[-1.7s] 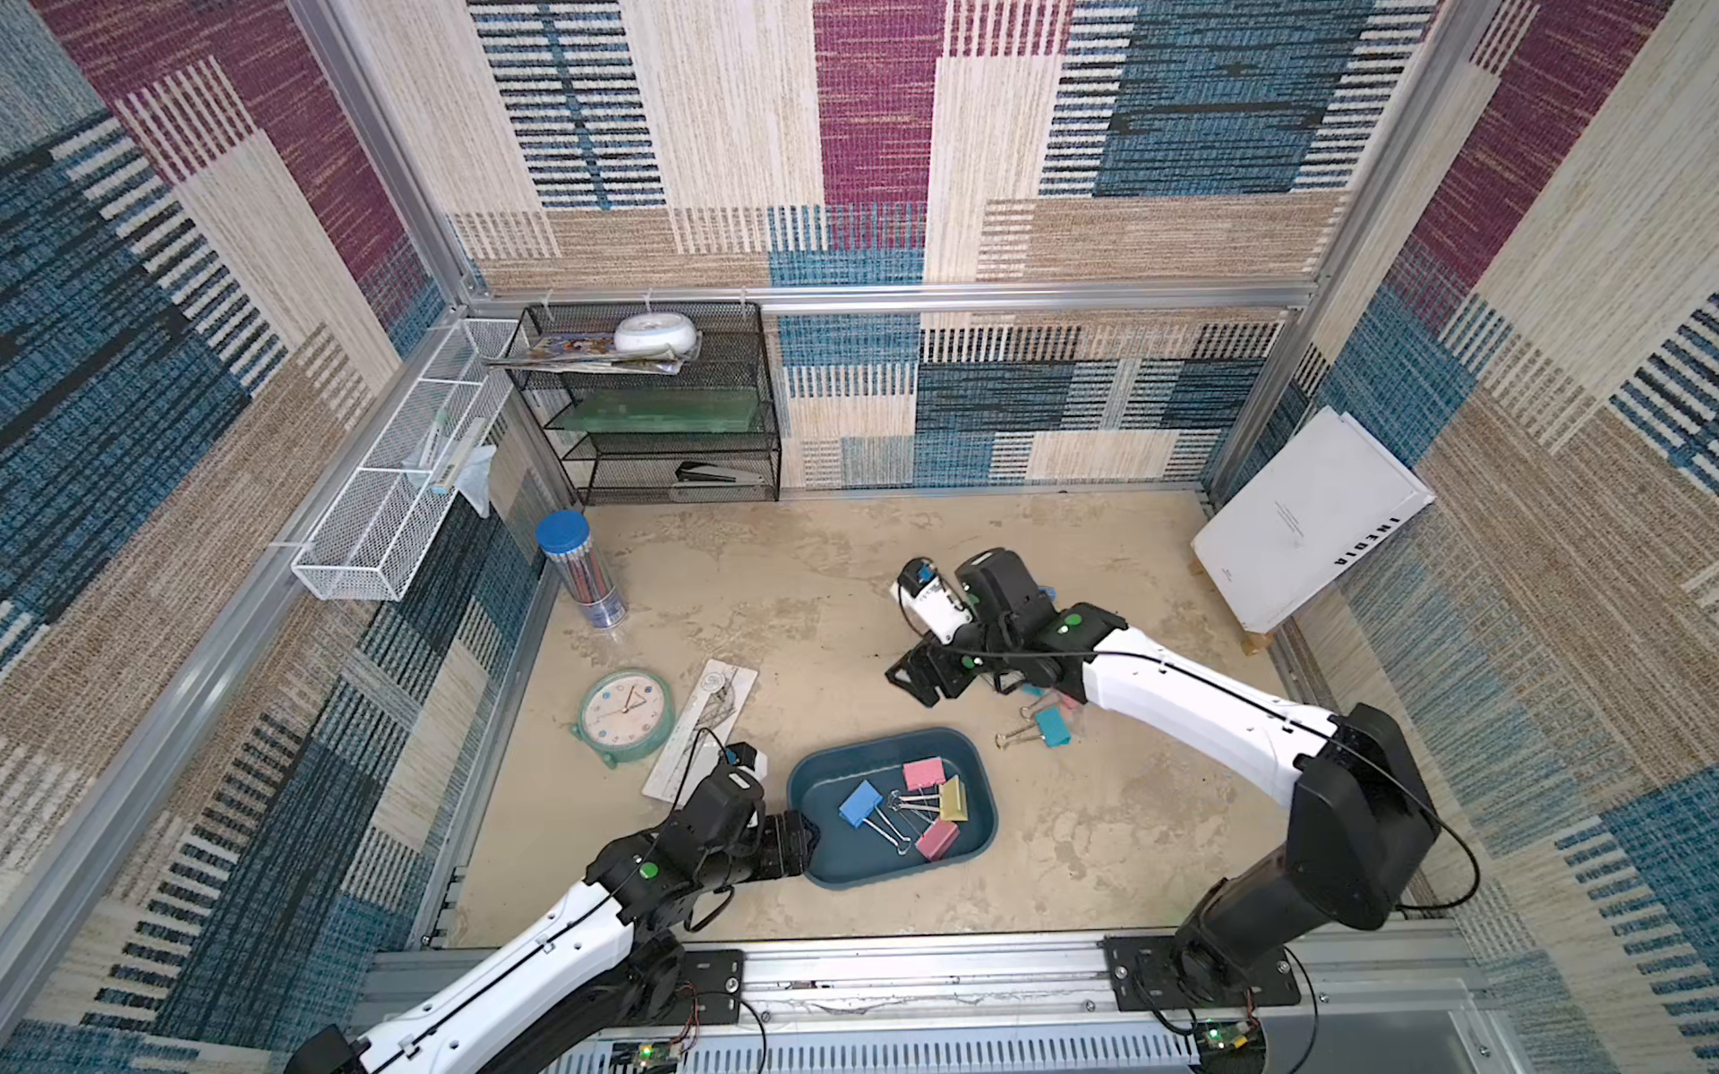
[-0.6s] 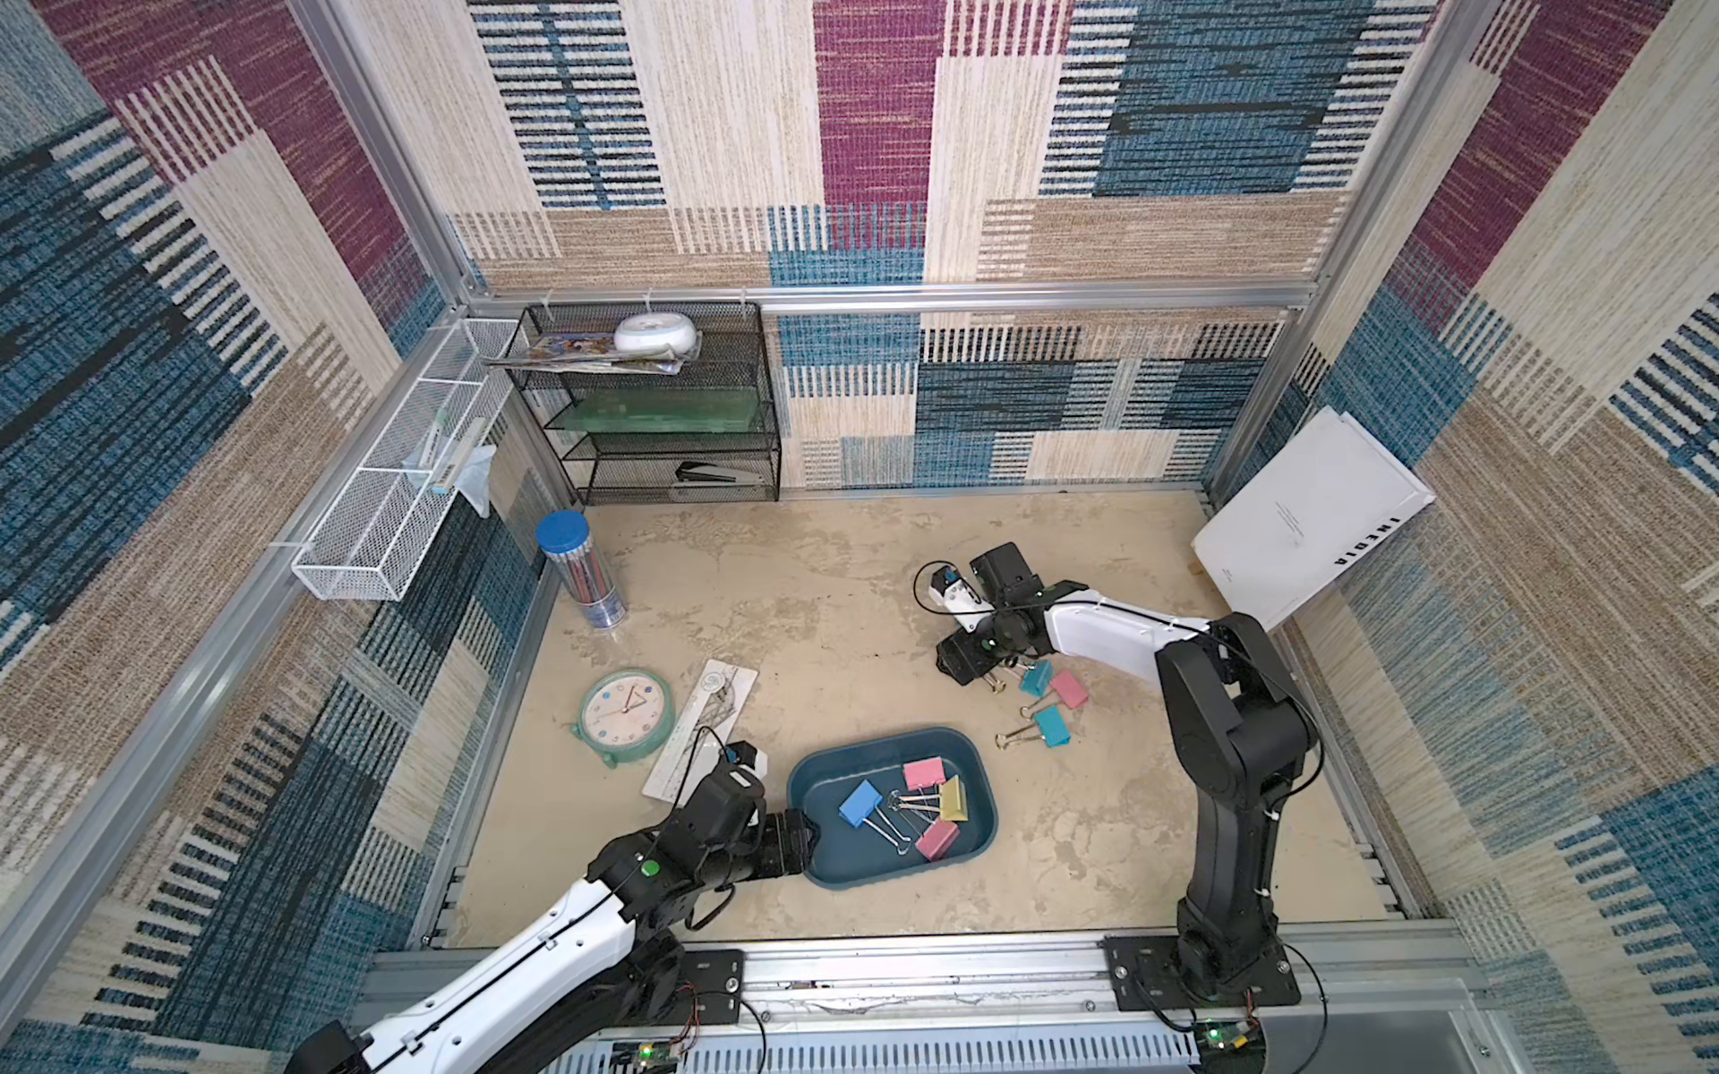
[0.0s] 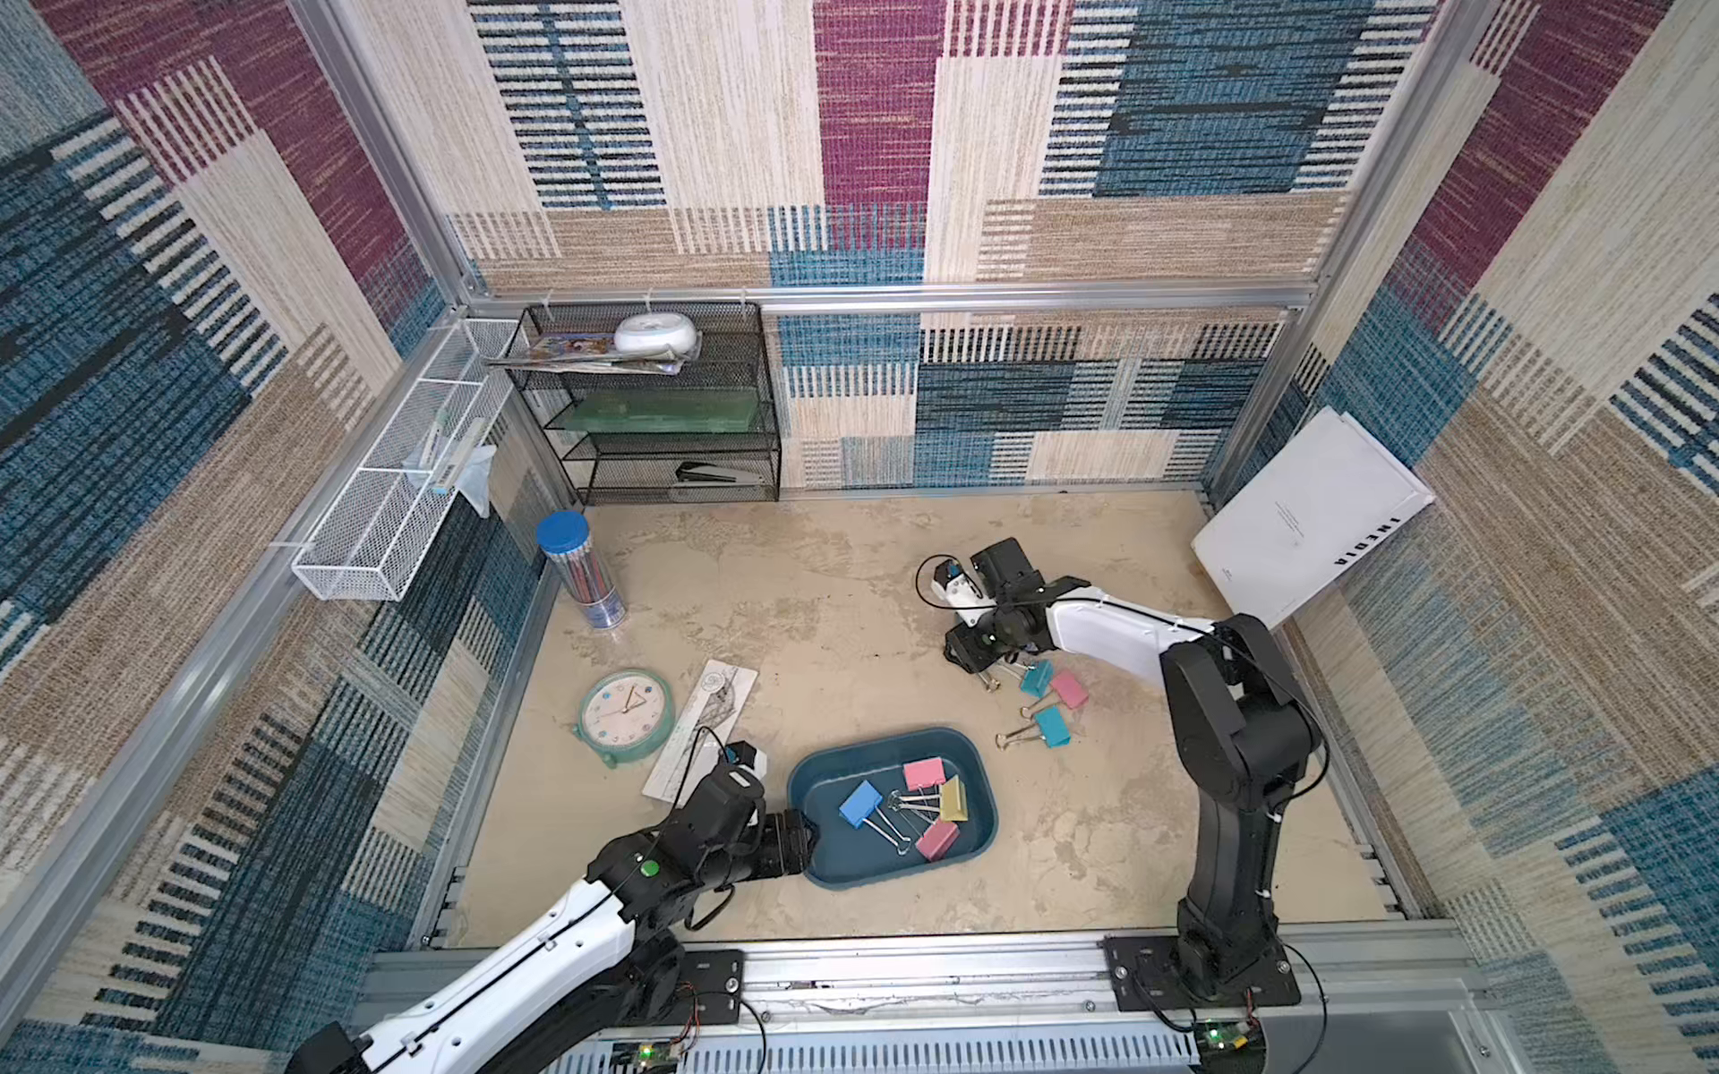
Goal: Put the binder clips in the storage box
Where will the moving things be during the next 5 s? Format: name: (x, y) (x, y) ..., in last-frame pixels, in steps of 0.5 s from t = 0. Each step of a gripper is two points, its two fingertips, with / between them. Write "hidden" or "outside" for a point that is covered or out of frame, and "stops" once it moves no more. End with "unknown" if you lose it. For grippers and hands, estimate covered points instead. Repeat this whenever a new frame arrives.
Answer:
yellow binder clip: (980, 663) hidden hidden hidden (878, 776) stops
robot's right gripper: (948, 654)/(970, 638) (884, 679)/(902, 653) (873, 807)/(888, 775) (870, 784)/(889, 756) (866, 778)/(898, 735) (932, 611)/(988, 590) (949, 617)/(1003, 608) (948, 610)/(1000, 602) (936, 630)/(985, 623) (933, 638)/(982, 633) (946, 632)/(996, 625)

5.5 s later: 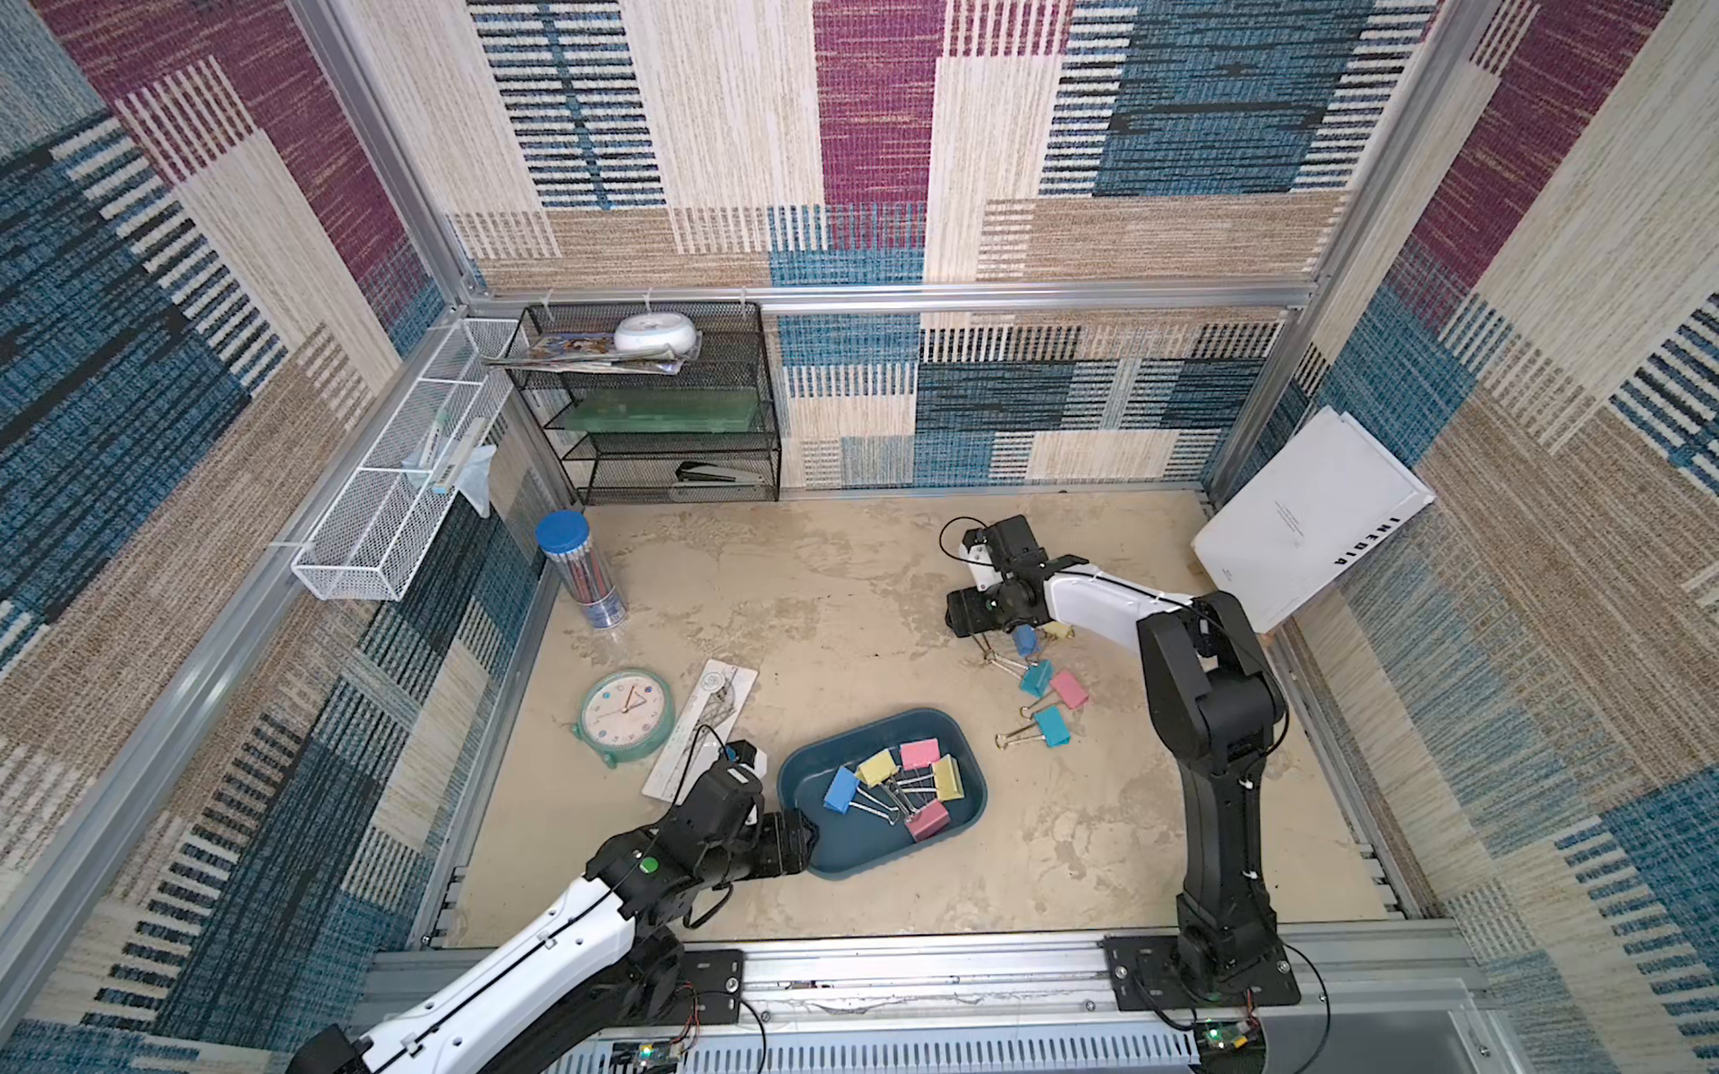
teal binder clip: (975, 620) (966, 624) (962, 618) hidden (833, 830) stops
robot's right gripper: (947, 624)/(988, 615) (948, 627)/(974, 620) (919, 622)/(945, 610) (851, 804)/(867, 775) (820, 830)/(831, 798) (823, 823)/(840, 767) (968, 590)/(1021, 583) (1020, 616)/(1073, 629) (1026, 615)/(1072, 626) (1033, 616)/(1071, 625) (1045, 612)/(1079, 619)

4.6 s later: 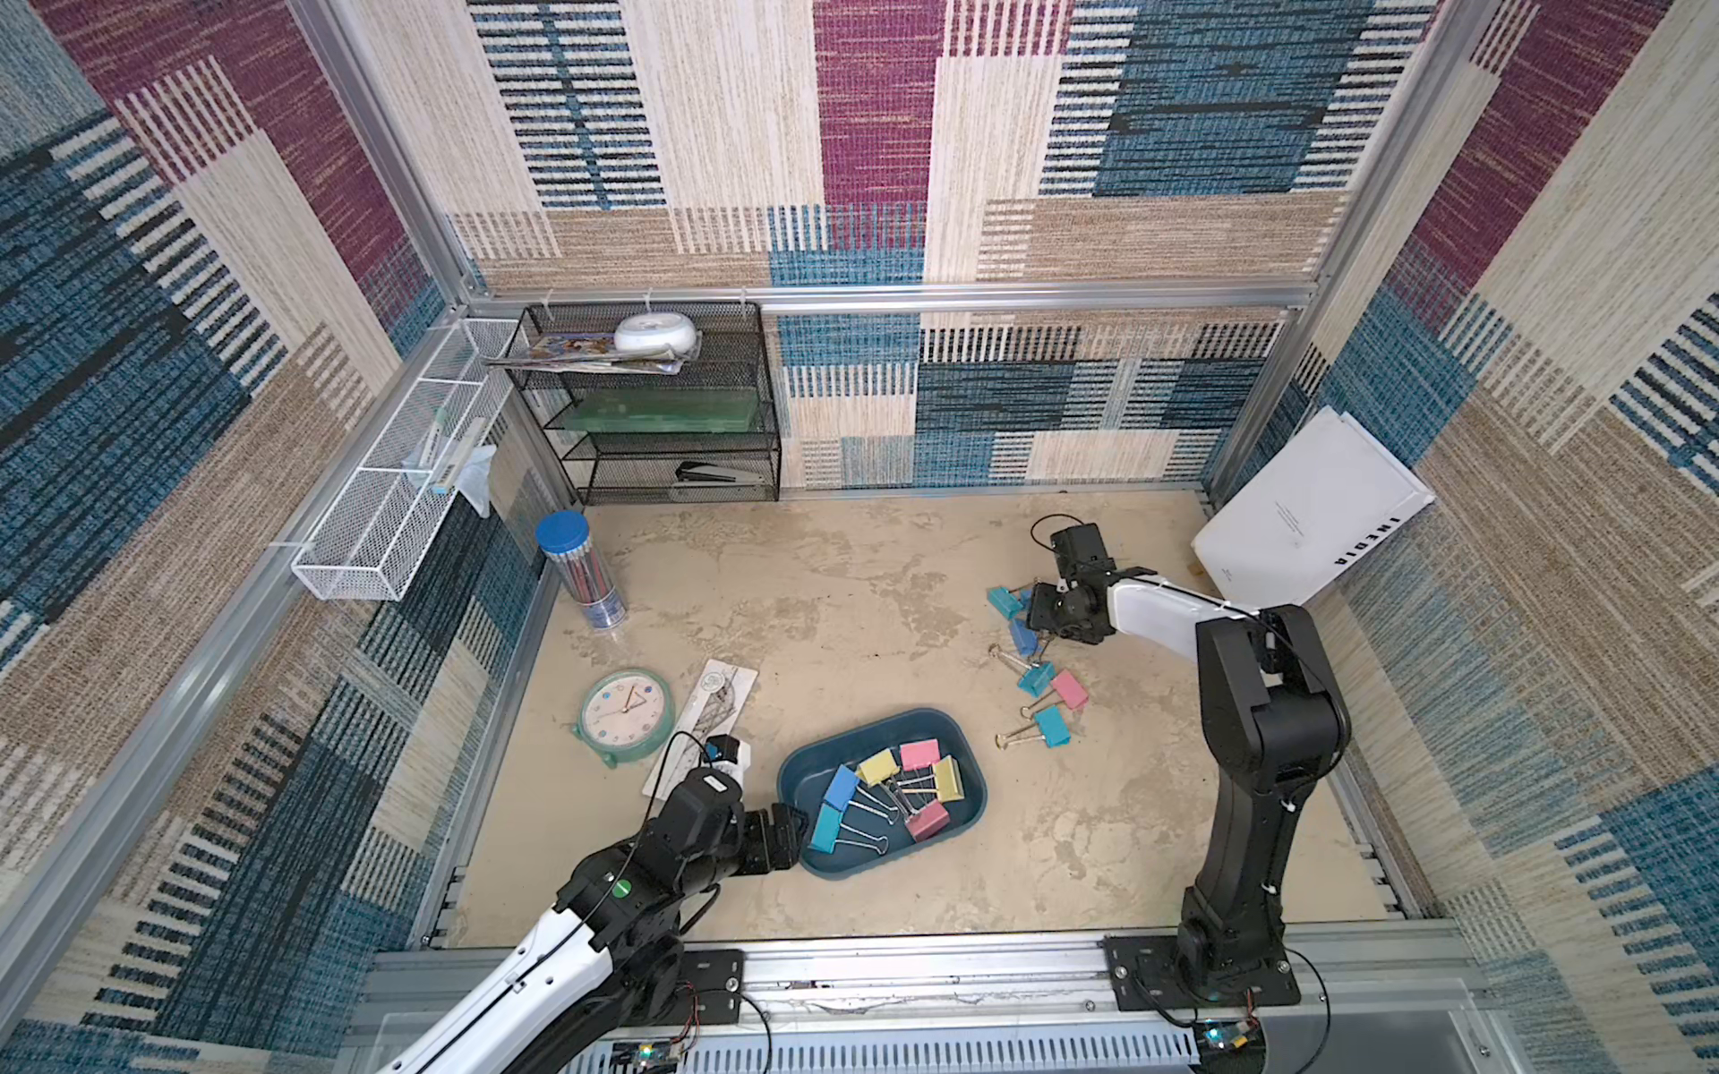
yellow binder clip: (1050, 626) (1057, 612) (1000, 650) (895, 744) hidden hidden (817, 789) stops
robot's right gripper: (1034, 616)/(1070, 625) (1048, 605)/(1082, 612) (993, 619)/(1027, 622) (866, 734)/(898, 724) (814, 789)/(840, 763) (796, 799)/(816, 767) (827, 754)/(860, 710) (984, 618)/(1037, 618) (1012, 632)/(1063, 635) (1023, 657)/(1074, 656) (1018, 688)/(1069, 677)

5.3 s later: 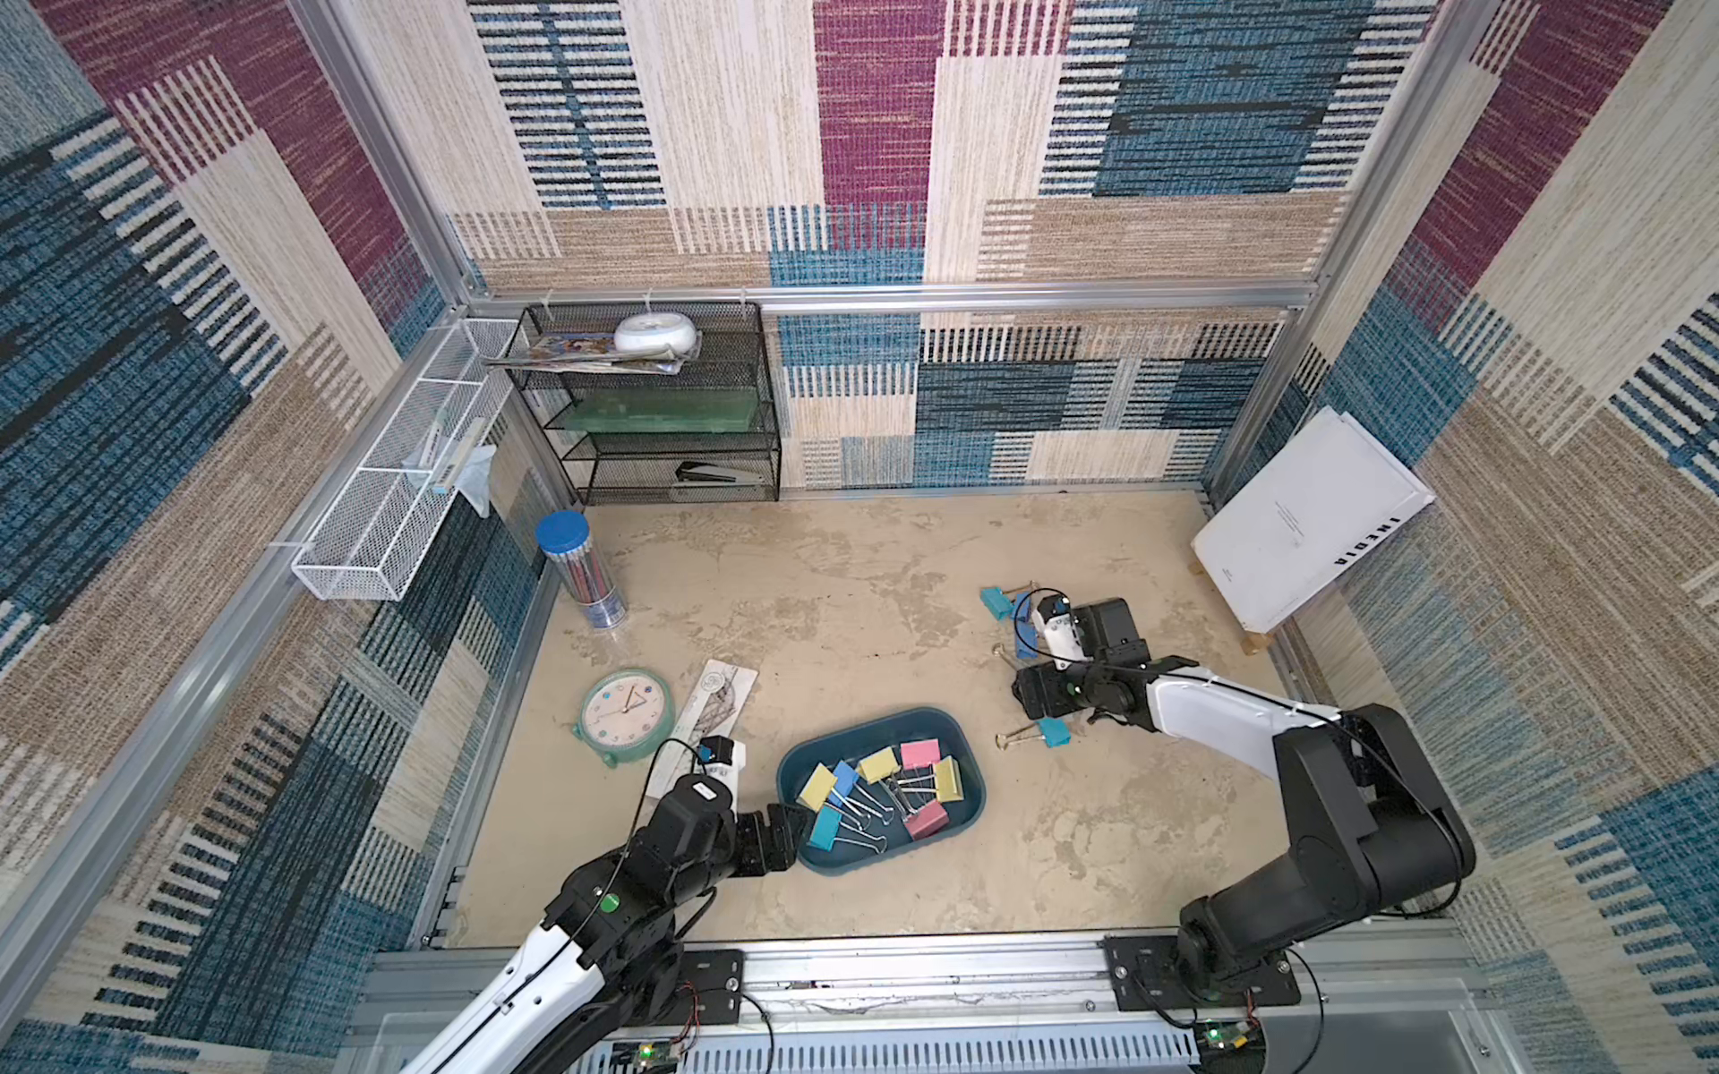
teal binder clip: (1029, 677) hidden hidden (1010, 669) (1002, 669) (1002, 668) (990, 665) stops
robot's right gripper: (1015, 689)/(1065, 675) (1006, 693)/(1052, 674) (1017, 684)/(1047, 672) (1021, 682)/(1032, 678) (1013, 672)/(1037, 665) (997, 665)/(1031, 658) (990, 666)/(1010, 663) (991, 655)/(996, 654) (996, 660)/(1029, 654) (999, 698)/(1001, 697) (958, 706)/(960, 706)

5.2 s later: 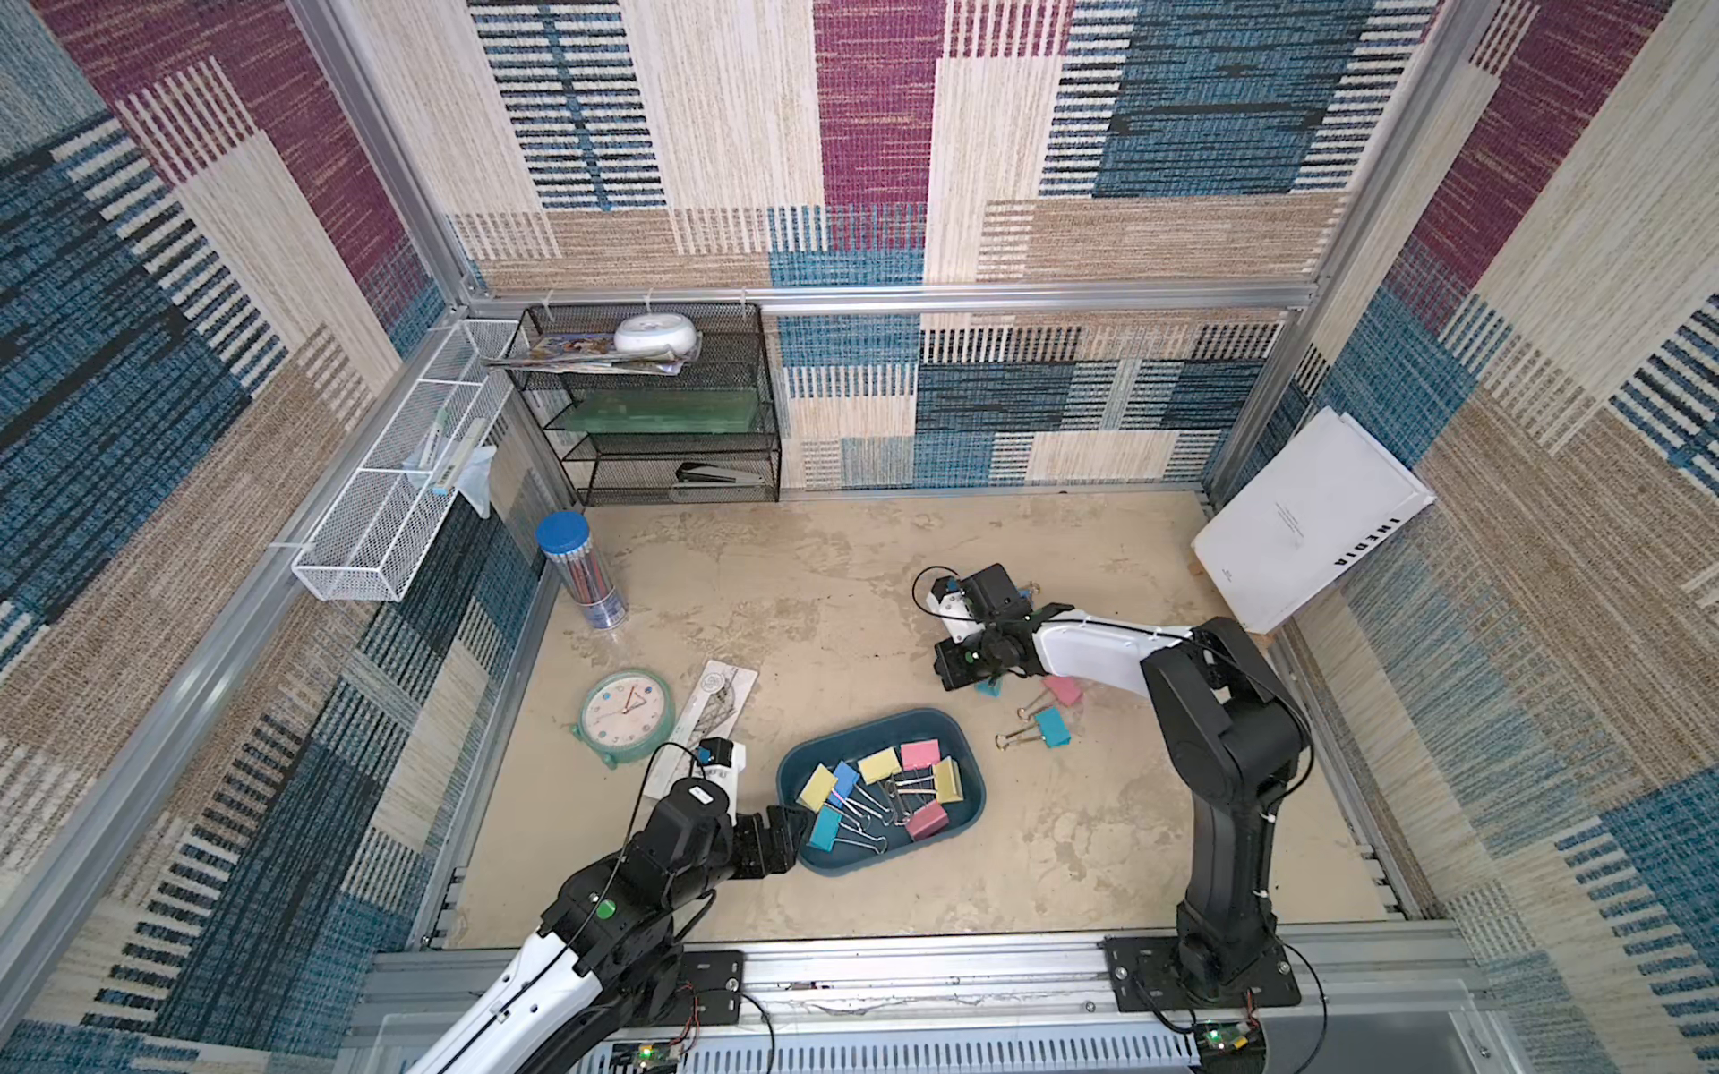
teal binder clip: (986, 679) (986, 679) (986, 679) (986, 679) (986, 679) hidden (911, 777) (905, 792) stops
robot's right gripper: (940, 669)/(942, 669) (950, 643)/(980, 633) (976, 694)/(1020, 674) (970, 686)/(1010, 667) (980, 685)/(1003, 674) (949, 664)/(975, 649) (901, 807)/(923, 784) (1018, 689)/(1051, 685) (1022, 773)/(1024, 773) (1001, 741)/(1003, 741) (1022, 675)/(1024, 675)

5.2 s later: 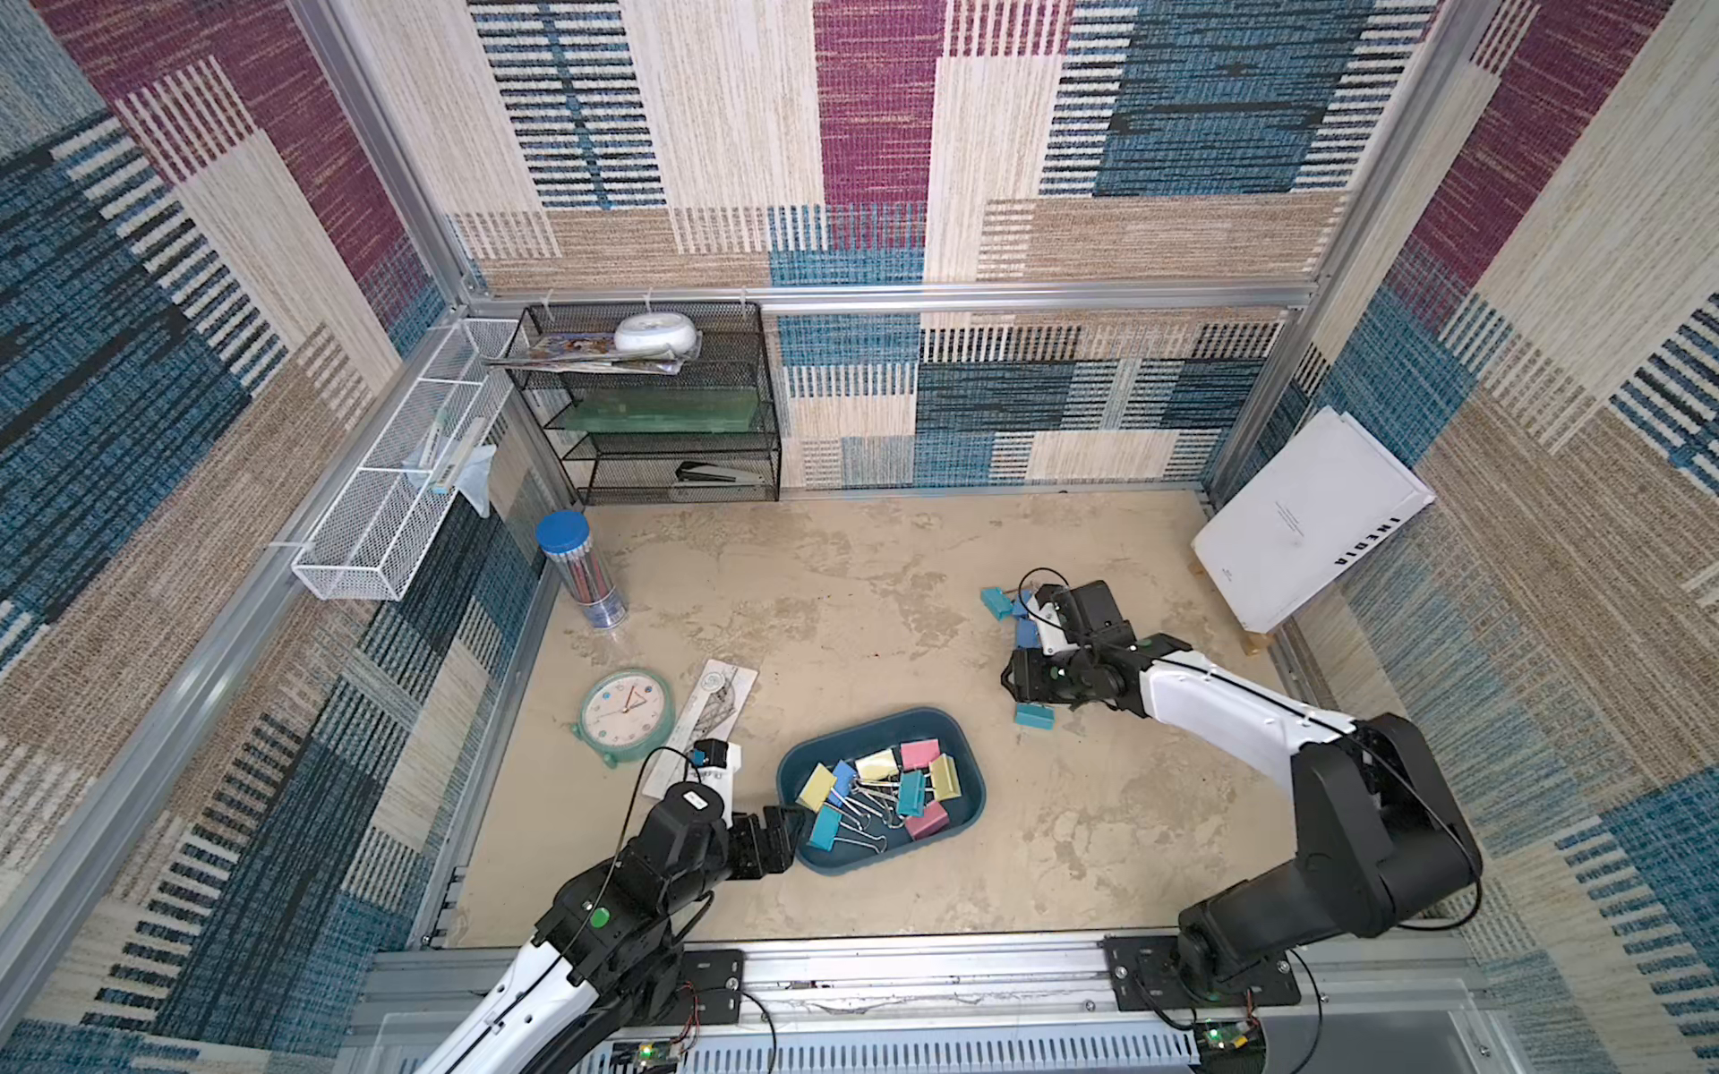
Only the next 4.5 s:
teal binder clip: (1034, 712) hidden hidden hidden hidden hidden hidden (878, 838) stops
robot's right gripper: (1004, 679)/(1038, 680) (1012, 730)/(1063, 740) (1005, 710)/(1051, 719) (1005, 713)/(1047, 718) (1012, 712)/(1045, 713) (942, 731)/(974, 723) (857, 812)/(903, 785) (1078, 674)/(1080, 674) (1060, 697)/(1062, 697) (1064, 643)/(1066, 644)

